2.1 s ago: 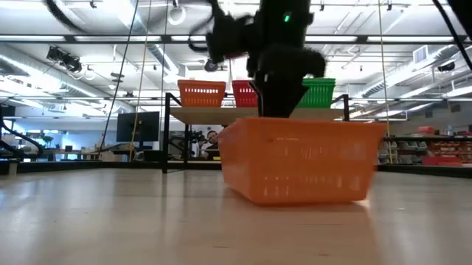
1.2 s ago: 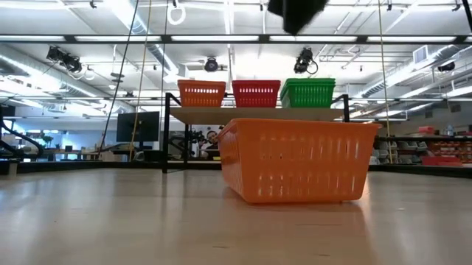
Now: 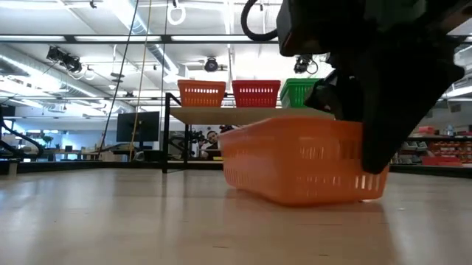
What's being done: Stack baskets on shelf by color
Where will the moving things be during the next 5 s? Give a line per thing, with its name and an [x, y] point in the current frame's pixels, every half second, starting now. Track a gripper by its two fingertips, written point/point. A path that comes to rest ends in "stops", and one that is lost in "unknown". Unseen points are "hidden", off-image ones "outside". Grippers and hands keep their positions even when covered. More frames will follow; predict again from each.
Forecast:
orange plastic basket: [304, 160] [248, 94] [222, 63] [217, 56] [211, 49] [210, 52] [211, 58] [211, 65] [208, 72] [205, 83] [201, 90]
robot's right gripper: [370, 166]/[352, 168] [290, 117]/[290, 118] outside [209, 37]/[209, 37] [210, 44]/[210, 44] [212, 47]/[212, 47] [212, 60]/[212, 60] [211, 59]/[211, 59] [215, 63]/[215, 63] [203, 72]/[203, 72] [199, 59]/[201, 60]

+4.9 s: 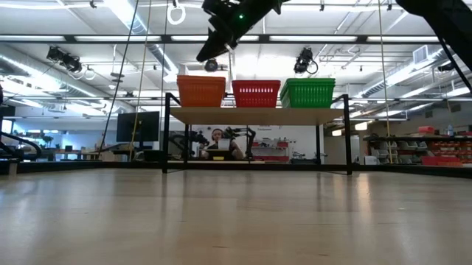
robot's left gripper: outside outside [187, 24]/[188, 15] [200, 58]/[199, 55] [205, 66]/[204, 64] [203, 85]/[201, 85] [197, 84]/[195, 83] [215, 39]/[215, 37] [204, 67]/[203, 65] [202, 79]/[201, 77] [202, 78]/[200, 76]
robot's right gripper: [199, 58]/[200, 58] [231, 57]/[233, 62] [285, 32]/[287, 41] outside outside outside outside outside outside outside outside

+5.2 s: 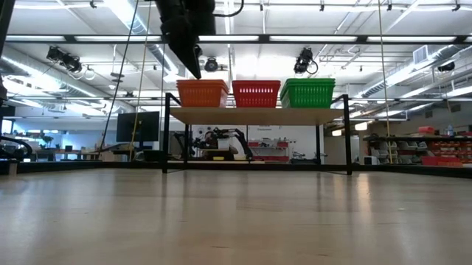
red plastic basket: hidden hidden hidden hidden hidden hidden hidden hidden [392, 45] [285, 16] [263, 43]
robot's left gripper: [200, 78]/[197, 75] [200, 81]/[198, 79] [202, 85]/[199, 85] [196, 97]/[192, 97] [200, 91]/[197, 91] [206, 60]/[204, 58] outside outside outside outside outside
robot's right gripper: outside outside outside outside outside outside outside outside [405, 55]/[404, 56] [285, 23]/[285, 23] [263, 53]/[263, 53]

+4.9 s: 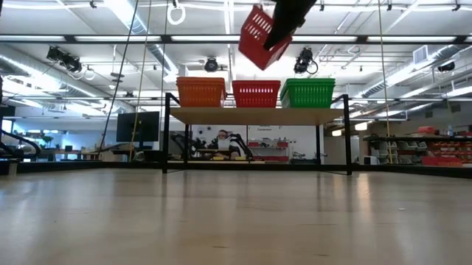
red plastic basket: [264, 38] [257, 60] [260, 63] [259, 63] [258, 63] [257, 64] [256, 66] [256, 73] [257, 85] [257, 93] [257, 93]
robot's right gripper: [266, 46]/[266, 46] [260, 71]/[260, 71] [262, 74]/[262, 74] [261, 68]/[261, 68] [263, 66]/[261, 66] [264, 67]/[262, 67] [264, 69]/[261, 68] [265, 70]/[260, 68] [268, 73]/[264, 70] [263, 69]/[262, 69] [259, 67]/[258, 66]

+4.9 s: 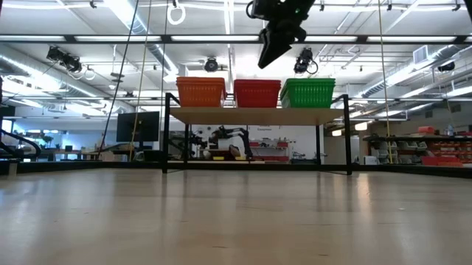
robot's right gripper: [261, 67]/[260, 67] [262, 78]/[261, 79] [258, 81]/[258, 82] [256, 80]/[256, 84] [257, 80]/[255, 83] [267, 89]/[266, 89] [263, 87]/[263, 88] [263, 88]/[263, 88] [262, 90]/[262, 90] [258, 82]/[257, 83] [256, 69]/[256, 71]

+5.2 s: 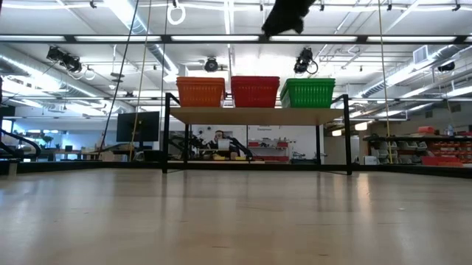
robot's left gripper: outside outside outside outside [155, 1]/[155, 1] [139, 33]/[139, 33] [132, 70]/[132, 70] [133, 70]/[132, 69] [132, 78]/[130, 77] stops
robot's right gripper: [261, 35]/[263, 40] [294, 2]/[294, 6] outside [361, 3]/[360, 3] [363, 21]/[363, 22] [355, 45]/[355, 45] [355, 61]/[355, 61] [355, 60]/[355, 60] [355, 65]/[355, 66] stops

